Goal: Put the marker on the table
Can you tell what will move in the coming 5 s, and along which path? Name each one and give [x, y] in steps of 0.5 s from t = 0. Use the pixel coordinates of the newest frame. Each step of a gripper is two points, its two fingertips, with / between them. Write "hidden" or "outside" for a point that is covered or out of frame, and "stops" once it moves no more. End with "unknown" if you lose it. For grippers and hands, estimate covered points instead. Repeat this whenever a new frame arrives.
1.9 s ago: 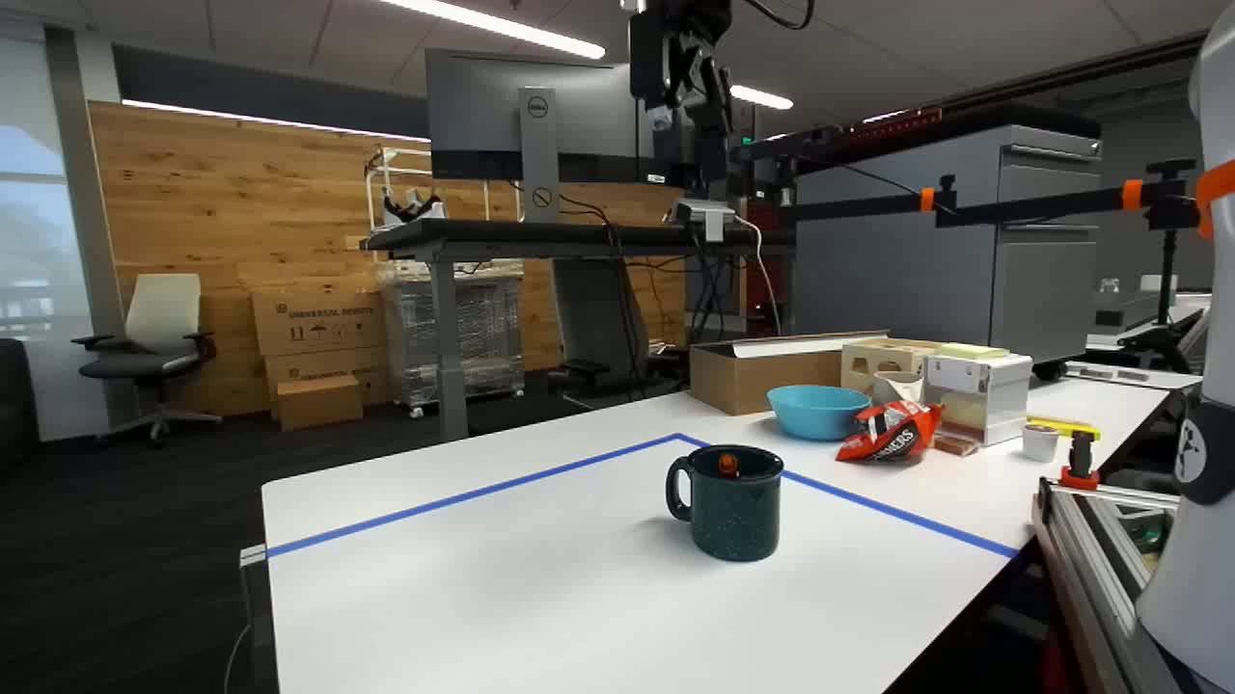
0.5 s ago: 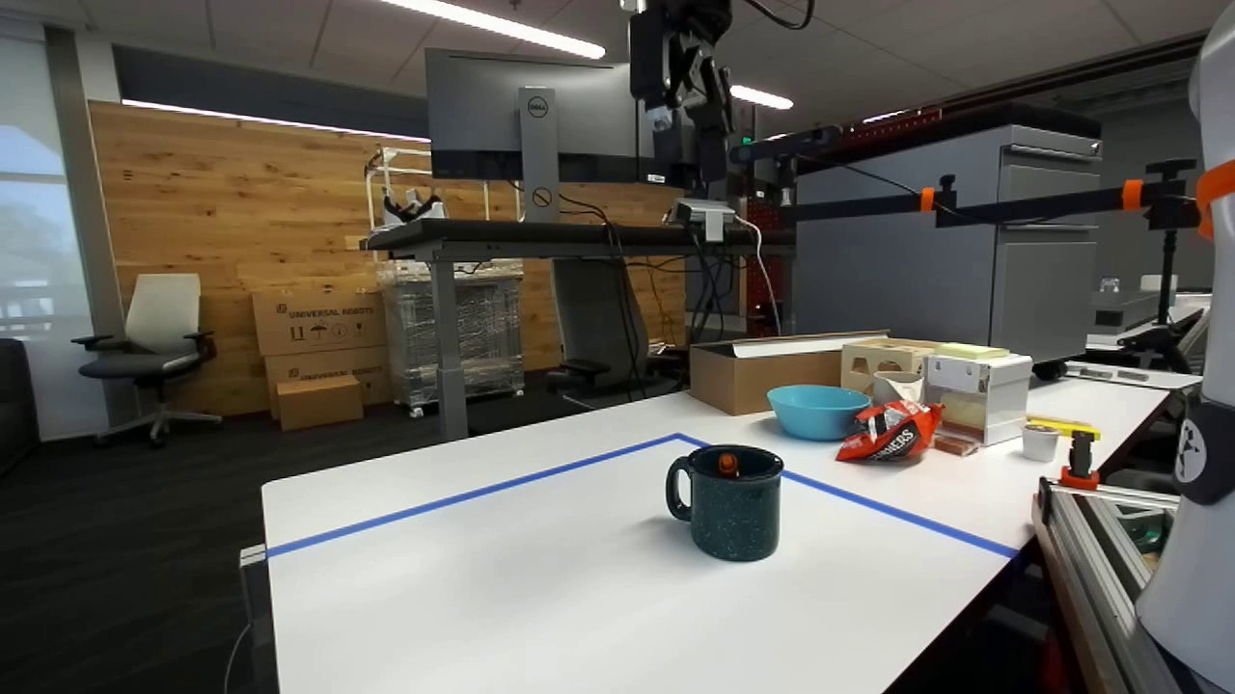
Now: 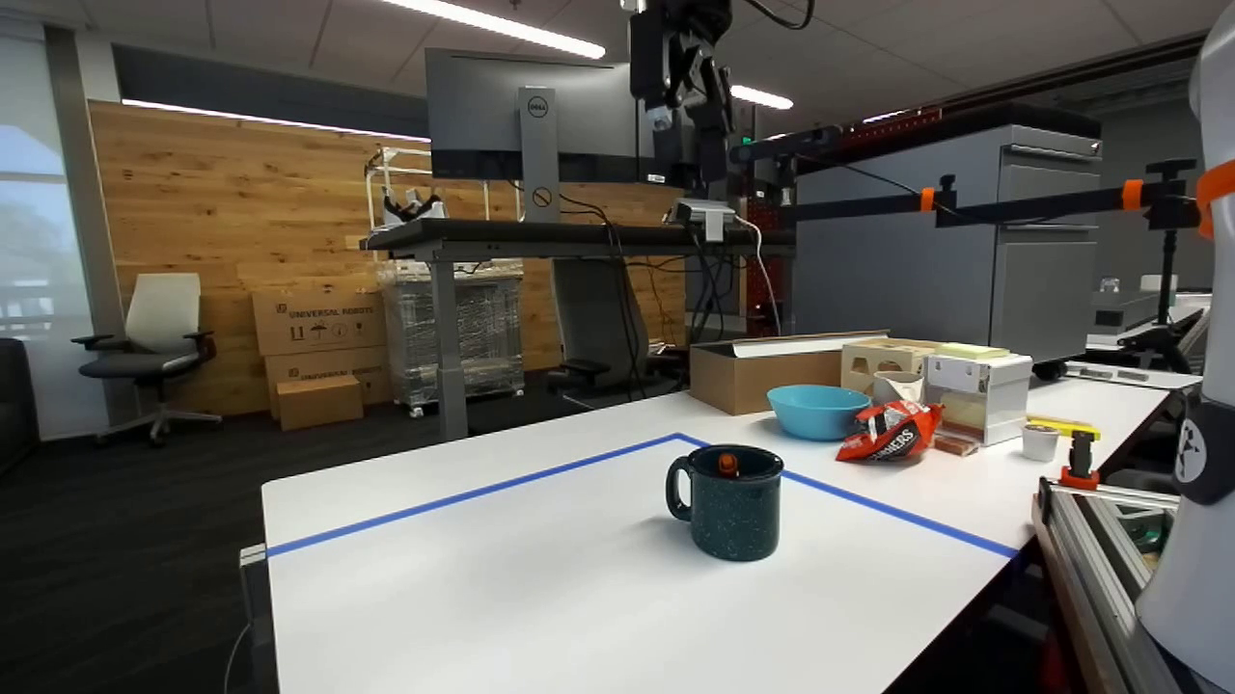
gripper: [713, 181]/[673, 167] [729, 227]/[668, 225] [763, 300]/[698, 307] [776, 313]/[702, 322] [837, 326]/[753, 347] [831, 334]/[745, 355] [811, 371]/[724, 387] [784, 387]/[704, 396] [796, 413]/[716, 427] [798, 426]/[721, 442] [796, 438]/[731, 452]

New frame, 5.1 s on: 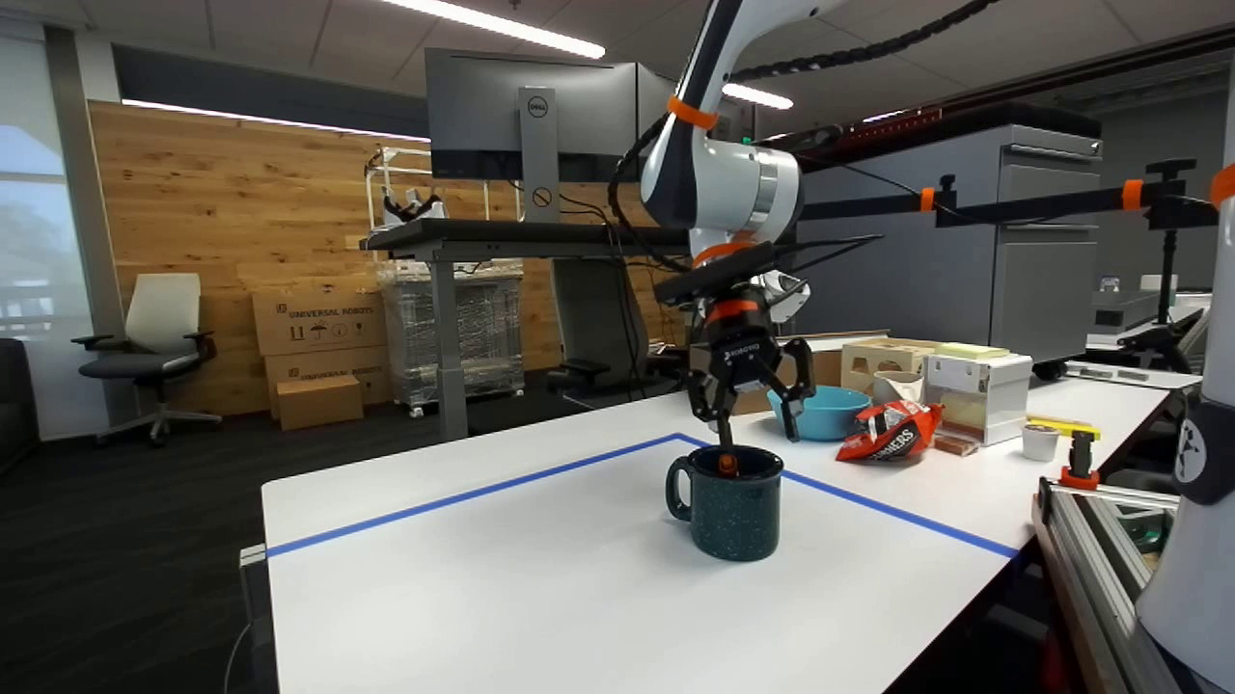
marker with red-brown cap: [724, 494] [724, 494] [724, 494] [724, 494] [724, 494] [724, 494] [725, 494] [728, 493] [728, 479] [727, 454] [732, 456]
gripper: [794, 439]/[733, 453] [793, 426]/[728, 439] [800, 418]/[720, 434] [778, 431]/[697, 433] [776, 442]/[702, 438] [760, 454]/[715, 450] [764, 478]/[722, 475] [746, 491]/[729, 488] [745, 485]/[727, 483] [732, 442]/[715, 439] [756, 461]/[737, 457]

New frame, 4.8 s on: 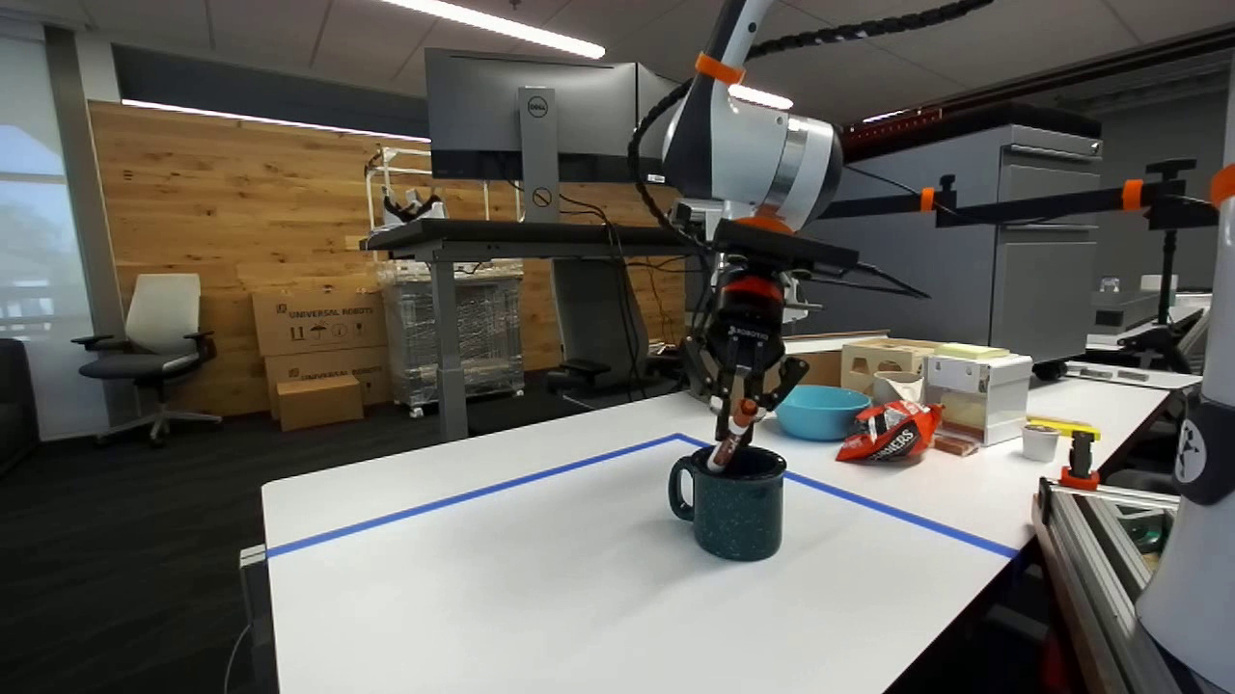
marker with red-brown cap: [729, 443] [735, 475] [709, 467] [661, 447] [606, 445] [561, 459] [528, 470] [527, 478] [535, 487] [551, 493] [567, 498]
dark green speckled mug: [733, 503] [719, 529] [705, 540] stops
gripper: [745, 443]/[726, 439] [765, 493]/[747, 489] [719, 485]/[703, 481] [681, 452]/[665, 445] [603, 465]/[586, 456] [536, 472]/[520, 464] [536, 482]/[522, 479] [531, 484]/[518, 485] [543, 498]/[531, 501] [558, 511]/[526, 520] [563, 491]/[501, 497]

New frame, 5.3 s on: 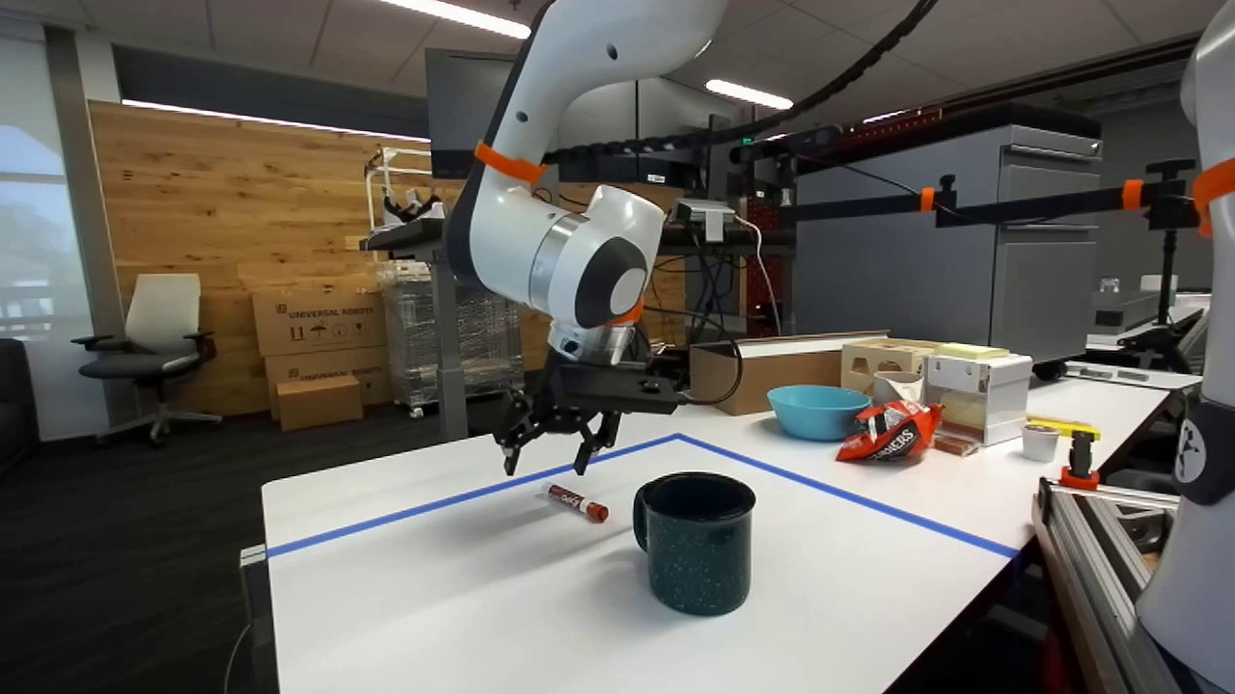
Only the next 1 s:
marker with red-brown cap: [575, 501] [590, 497] [612, 488]
gripper: [574, 470]/[510, 471] [621, 433]/[559, 435] [622, 393]/[556, 390]

